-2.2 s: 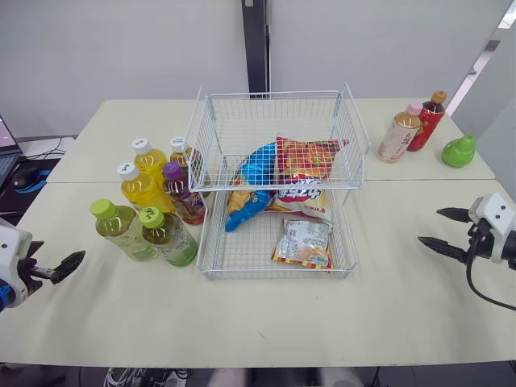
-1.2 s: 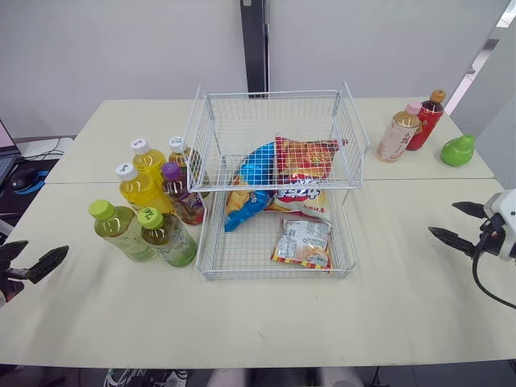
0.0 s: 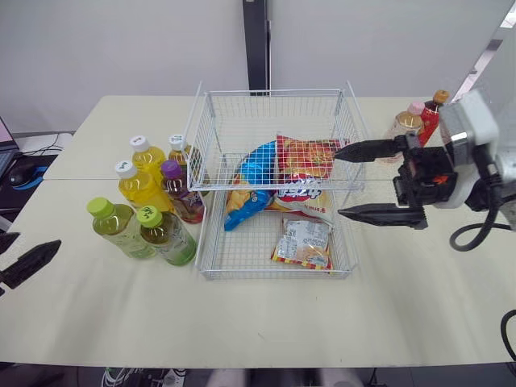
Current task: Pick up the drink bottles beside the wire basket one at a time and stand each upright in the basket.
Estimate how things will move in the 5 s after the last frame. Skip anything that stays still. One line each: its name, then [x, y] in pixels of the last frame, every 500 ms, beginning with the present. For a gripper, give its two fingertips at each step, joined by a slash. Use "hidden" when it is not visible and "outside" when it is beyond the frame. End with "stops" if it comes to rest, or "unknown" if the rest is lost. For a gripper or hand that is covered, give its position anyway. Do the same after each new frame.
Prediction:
pale green drink bottle: [123, 231] [123, 231] [123, 231] [119, 232] [86, 193] [96, 72] [251, 65] [299, 81] [308, 85] [303, 86] [302, 86]
left gripper: [19, 234]/[60, 240] [62, 199]/[102, 209] [87, 195]/[123, 202] [101, 197]/[123, 202] [67, 147]/[83, 150] [79, 23]/[95, 24] [260, 8]/[275, 16] [313, 29]/[327, 41] [321, 31]/[341, 53] [280, 14]/[303, 40] [167, 32]/[199, 58]
right gripper: [334, 156]/[338, 211] [324, 162]/[330, 217] [321, 159]/[329, 215] [320, 155]/[328, 211] [329, 147]/[335, 202] [359, 135]/[358, 185] [392, 128]/[377, 173] [407, 121]/[384, 164] [408, 123]/[383, 164] [409, 121]/[385, 164] [394, 120]/[376, 166]

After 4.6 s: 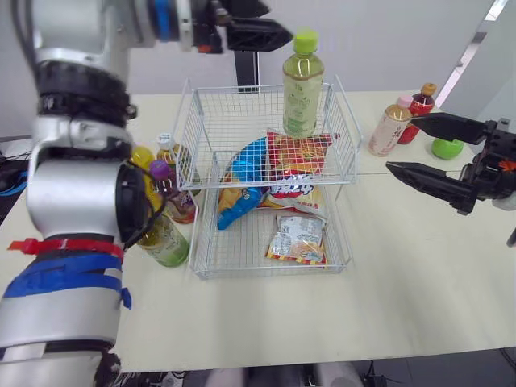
yellow drink bottle with white cap: [143, 193] [143, 193] [143, 193] [143, 193] [143, 193] [143, 193] [143, 193] [141, 194] [99, 171] [100, 85] [178, 45]
left gripper: [269, 10]/[293, 36] [141, 38]/[176, 64] [33, 148]/[76, 164] [27, 196]/[75, 202] [47, 194]/[90, 202] [79, 177]/[120, 182] [109, 163]/[144, 166] [125, 162]/[143, 166] [87, 131]/[103, 136] [91, 44]/[108, 46] [175, 0]/[190, 0]
right gripper: [410, 120]/[385, 164] [390, 120]/[374, 166] [354, 125]/[350, 172] [334, 135]/[336, 187] [302, 147]/[307, 203] [297, 143]/[301, 199] [293, 140]/[296, 195] [293, 141]/[296, 197] [323, 132]/[319, 184] [359, 116]/[348, 169] [375, 113]/[359, 164]

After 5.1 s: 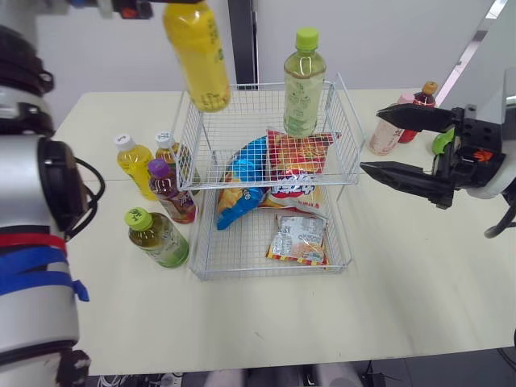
yellow drink bottle with white cap: [198, 47] [248, 74] [261, 85] stops
yellow drink bottle with white cap: [148, 168] [148, 168] hidden hidden hidden [148, 168] [148, 168] [148, 168] [147, 168] [141, 167] [124, 151]
left gripper: [197, 0]/[211, 0] [260, 22]/[273, 33] [272, 32]/[286, 45] [190, 55]/[213, 70] [108, 78]/[141, 95] [26, 101]/[68, 119] [50, 125]/[93, 135] [77, 141]/[119, 145] [108, 130]/[144, 133] [130, 133]/[152, 137] [113, 113]/[129, 117]
right gripper: [376, 114]/[360, 164] [390, 106]/[368, 155] [397, 105]/[374, 152] [376, 111]/[359, 159] [356, 117]/[345, 167] [335, 123]/[330, 174] [321, 132]/[318, 184] [309, 139]/[308, 192] [306, 139]/[303, 190] [300, 135]/[297, 188] [311, 130]/[307, 182]

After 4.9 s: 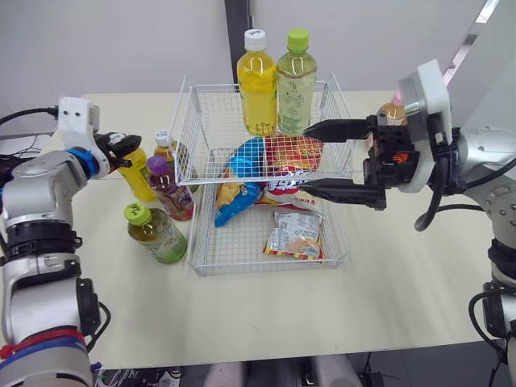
yellow drink bottle with white cap: [135, 168] [78, 83] [133, 77] [188, 70] [216, 77] [221, 84] stops
left gripper: [125, 134]/[141, 137] [66, 30]/[83, 36] [128, 21]/[144, 29] [190, 13]/[204, 21] [221, 22]/[236, 34] [192, 5]/[215, 13] [118, 25]/[148, 43] [112, 110]/[147, 123] [128, 193]/[168, 200] [146, 197]/[177, 202] [142, 192]/[160, 194]
right gripper: [302, 133]/[299, 186] [347, 118]/[336, 166] [353, 116]/[339, 164] [358, 114]/[342, 162] [360, 116]/[343, 164] [360, 119]/[343, 167] [353, 120]/[340, 169] [327, 139]/[327, 194] [302, 158]/[314, 219] [302, 160]/[314, 221] [306, 156]/[316, 215]

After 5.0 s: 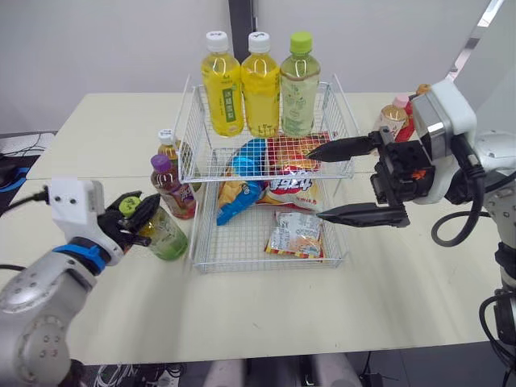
dark green tea bottle: [156, 230] [161, 140] [186, 74] [270, 99] [281, 104] [292, 109] [299, 112] stops
purple iced tea bottle: [177, 191] [177, 191] [177, 191] [177, 191] [177, 191] [177, 191] [177, 191] [177, 191] [177, 191] [177, 191] [150, 177]
left gripper: [142, 192]/[160, 194] [150, 85]/[167, 86] [183, 8]/[199, 11] [282, 41]/[298, 57] [269, 36]/[287, 60] [255, 31]/[276, 63] [232, 47]/[256, 79] [193, 93]/[223, 114] [155, 139]/[191, 149] [155, 153]/[180, 158] [135, 137]/[155, 142]
right gripper: [306, 156]/[316, 215] [326, 142]/[331, 198] [345, 131]/[344, 183] [356, 131]/[350, 181] [361, 131]/[353, 181] [366, 130]/[356, 181] [362, 132]/[352, 183] [344, 137]/[338, 189] [326, 142]/[324, 194] [318, 141]/[317, 195] [319, 141]/[319, 193]

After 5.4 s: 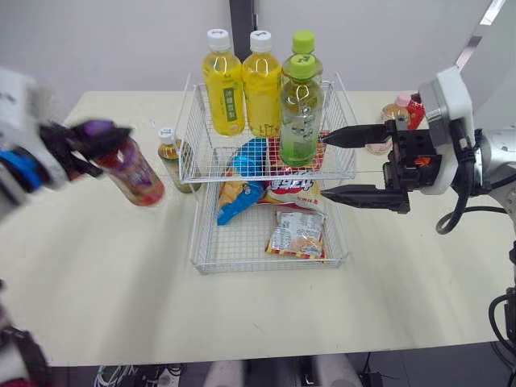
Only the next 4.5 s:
purple iced tea bottle: [126, 164] [131, 36] [234, 98] [252, 109] [256, 110] stops
left gripper: [115, 123]/[133, 130] [117, 0]/[133, 0] [242, 39]/[257, 52] [260, 58]/[276, 72] [223, 37]/[247, 61] [164, 12]/[196, 45] [65, 75]/[111, 94] [65, 122]/[111, 136] [122, 124]/[160, 134] [148, 122]/[181, 130]
right gripper: [321, 140]/[320, 192] [335, 129]/[330, 181] [342, 129]/[335, 179] [349, 133]/[339, 182] [348, 135]/[338, 184] [347, 139]/[337, 189] [333, 140]/[324, 188] [336, 143]/[326, 190] [338, 149]/[328, 196] [338, 150]/[329, 196]

